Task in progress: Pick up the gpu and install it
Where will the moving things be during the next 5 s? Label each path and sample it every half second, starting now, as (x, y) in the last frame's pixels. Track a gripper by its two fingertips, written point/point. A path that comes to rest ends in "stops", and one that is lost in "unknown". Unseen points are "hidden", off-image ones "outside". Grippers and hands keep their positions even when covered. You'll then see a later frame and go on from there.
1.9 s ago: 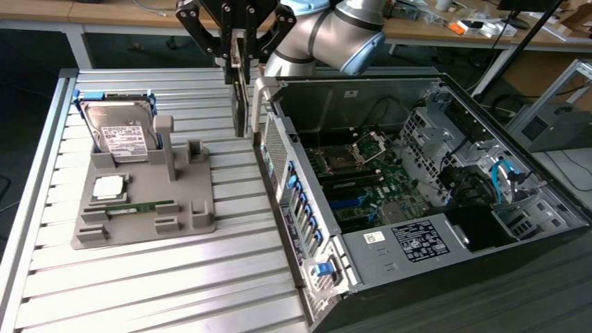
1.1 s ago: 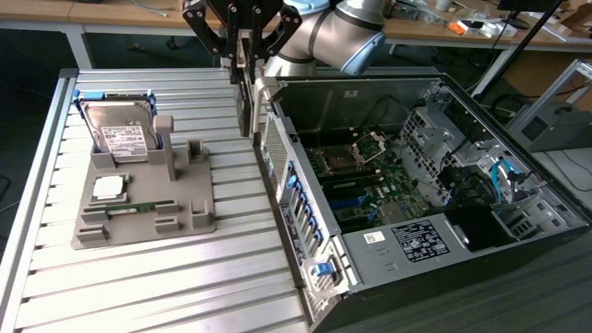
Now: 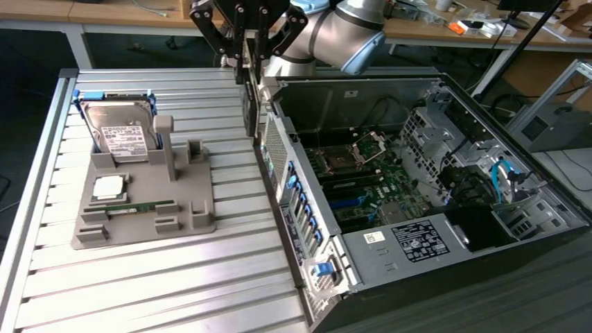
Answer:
graphics card: (251, 93) (253, 93) (256, 93) (259, 93) (262, 93) (264, 93) (267, 93) (269, 93) (272, 93) (274, 93) (277, 93)
black two-finger gripper: (241, 82)/(257, 82) (244, 82)/(260, 82) (247, 82)/(263, 82) (250, 82)/(266, 82) (253, 82)/(269, 81) (256, 82)/(272, 81) (259, 82)/(274, 81) (261, 82)/(277, 81) (263, 82)/(279, 81) (266, 82)/(282, 81) (269, 82)/(284, 81)

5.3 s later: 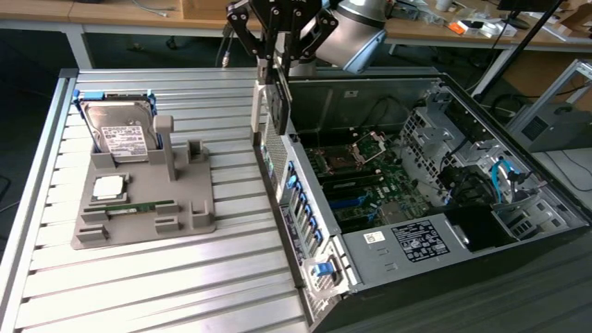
graphics card: (278, 93) (281, 93) (283, 93) (285, 93) (287, 94) (289, 94) (290, 94) (291, 95) (293, 95) stops
black two-finger gripper: (270, 82)/(286, 81) (272, 82)/(288, 81) (274, 82)/(290, 81) (276, 82)/(292, 81) (278, 82)/(293, 81) (280, 82)/(295, 81) (281, 82)/(297, 81) (283, 82)/(299, 81) (285, 82)/(301, 81) stops

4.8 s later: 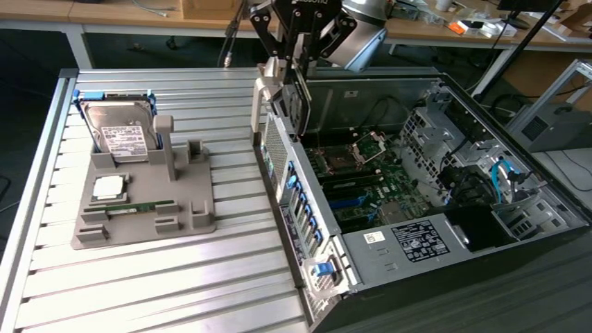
graphics card: (296, 95) (298, 96) (299, 96) (301, 96) (302, 97) (303, 97) (305, 98) (306, 98) (309, 99) (311, 101) (314, 102)
black two-finger gripper: (288, 82)/(303, 81) (290, 83)/(305, 81) (291, 83)/(306, 82) (292, 83)/(308, 82) (294, 83)/(309, 82) (296, 84)/(311, 82) (297, 84)/(312, 82) (299, 84)/(314, 82) (301, 85)/(316, 84) (304, 87)/(319, 85) (306, 88)/(321, 86)

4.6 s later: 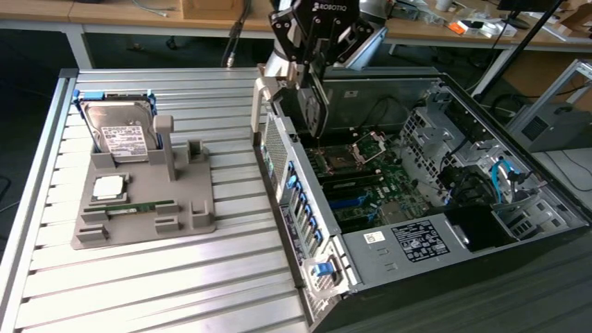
graphics card: (312, 101) (314, 103) (316, 104) (319, 105) (321, 106) (323, 107) (325, 109) (328, 110) (330, 111) stops
black two-finger gripper: (304, 87)/(319, 85) (307, 89)/(321, 87) (309, 90)/(324, 88) (311, 92)/(326, 89) (314, 93)/(328, 91) (316, 94)/(330, 92) (318, 96)/(333, 93) (321, 97)/(335, 94) (324, 99)/(338, 96) (326, 100)/(340, 97) (328, 101)/(342, 98)

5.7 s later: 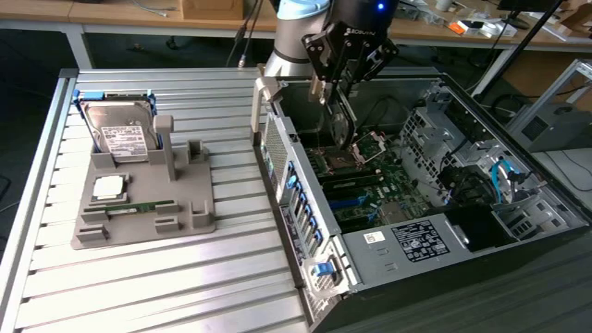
graphics card: (338, 114) (340, 115) (342, 116) (345, 118) (348, 119) (352, 121) (356, 123) (359, 124) (363, 126) (366, 127) (367, 128)
black two-finger gripper: (331, 103)/(345, 99) (333, 104)/(348, 101) (335, 106)/(350, 102) (338, 107)/(353, 103) (342, 108)/(356, 105) (346, 110)/(360, 106) (350, 112)/(364, 108) (353, 113)/(367, 110) (357, 115)/(370, 111) (360, 116)/(374, 113) (362, 117)/(376, 113)

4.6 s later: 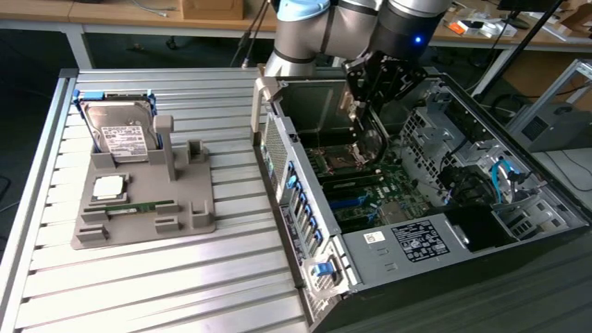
graphics card: (366, 128) (368, 128) (369, 129) (370, 129) (372, 129) (374, 130) (377, 130) stops
black two-finger gripper: (361, 117)/(375, 113) (362, 117)/(376, 114) (363, 118)/(377, 114) (364, 118)/(378, 115) (367, 119)/(380, 115) (369, 119)/(382, 116) (372, 120)/(385, 117) stops

